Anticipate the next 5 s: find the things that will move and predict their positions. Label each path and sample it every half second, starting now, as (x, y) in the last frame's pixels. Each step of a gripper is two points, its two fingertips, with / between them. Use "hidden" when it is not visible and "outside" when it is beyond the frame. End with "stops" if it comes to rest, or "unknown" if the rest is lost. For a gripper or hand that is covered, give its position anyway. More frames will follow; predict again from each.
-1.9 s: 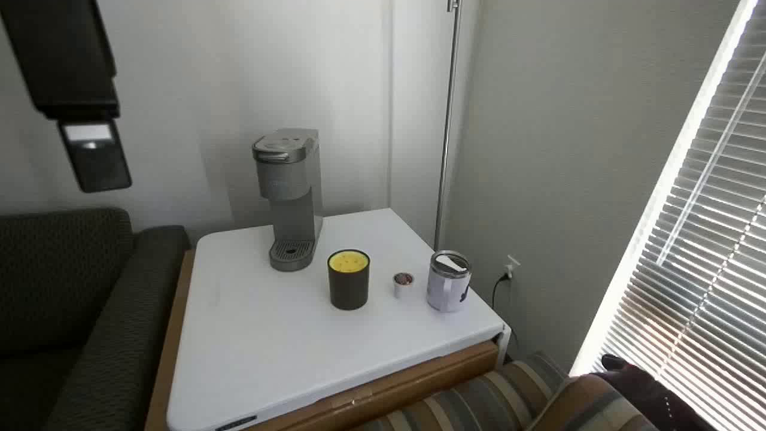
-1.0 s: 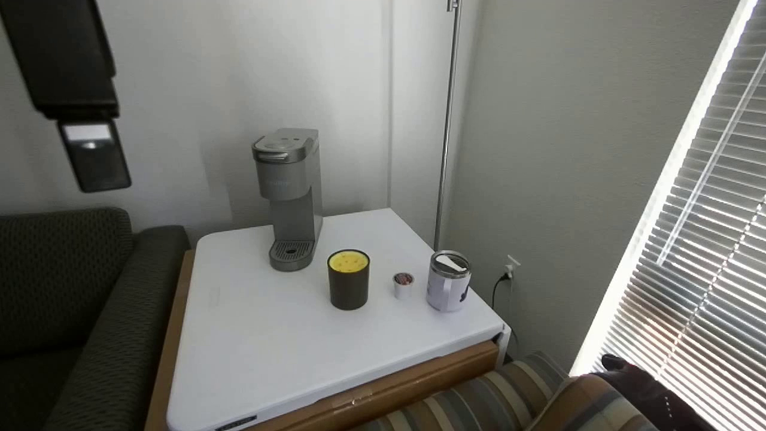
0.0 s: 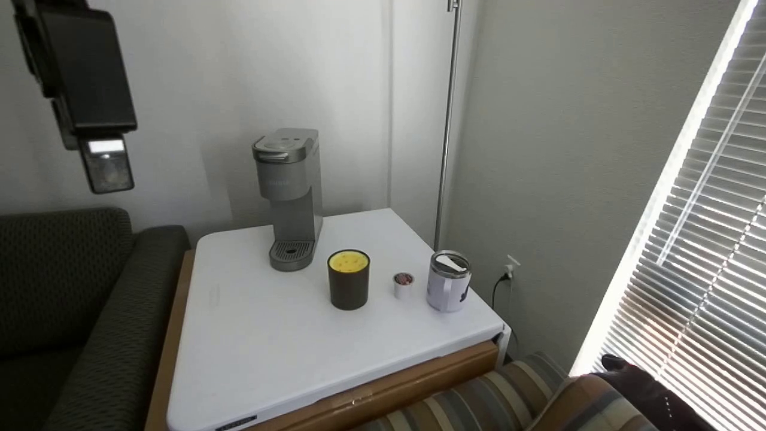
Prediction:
gripper: (122, 188)/(90, 152) (158, 187)/(95, 148) (205, 183)/(144, 148) (208, 184)/(150, 149) (203, 179)/(144, 146) (201, 186)/(143, 157) (234, 202)/(188, 178) (236, 201)/(190, 177) (269, 184)/(234, 157) (284, 187)/(255, 158) (280, 189)/(252, 162)

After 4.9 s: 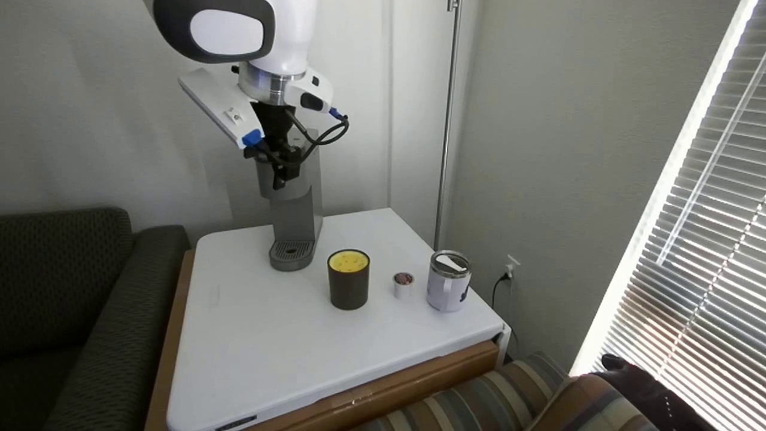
gripper: (280, 188)/(251, 160) (282, 189)/(270, 174) (279, 179)/(279, 178) (279, 173)/(279, 173) (283, 170)/(283, 170) (287, 166)/(287, 166) (288, 165)/(288, 164) (289, 150)/(289, 150) (289, 144)/(289, 143) (289, 141)/(288, 141) (285, 129)/(285, 129)

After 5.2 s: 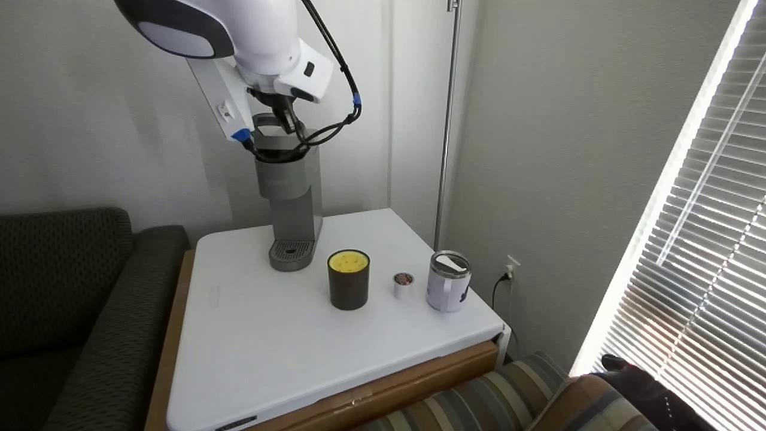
gripper: (285, 125)/(285, 125) (282, 111)/(282, 111) (295, 110)/(294, 109) (293, 142)/(292, 142) (277, 151)/(277, 150) (270, 147)/(270, 146) (271, 143)/(271, 142) (272, 140)/(271, 139) (273, 133)/(273, 133) (273, 125)/(273, 125) (273, 118)/(273, 118)

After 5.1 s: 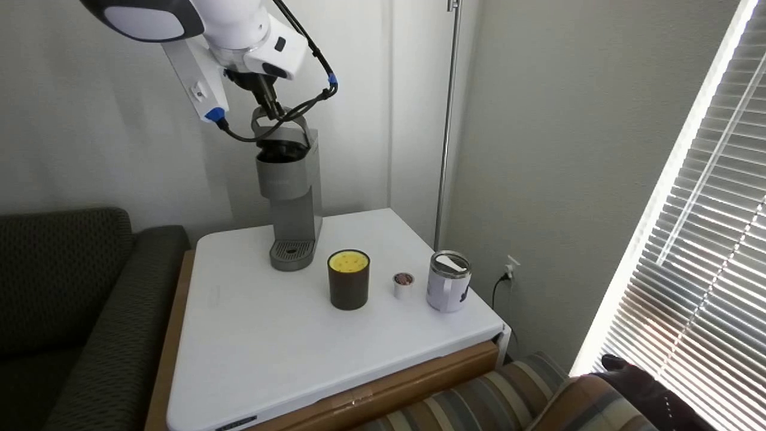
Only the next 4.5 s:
gripper: (273, 116)/(273, 116) (275, 109)/(275, 108) (278, 104)/(278, 104) (280, 101)/(280, 101) (282, 99)/(281, 99) (282, 99)/(282, 98) (286, 100)/(286, 99) (293, 95)/(293, 95) (292, 91)/(292, 90) (295, 94)/(289, 86)

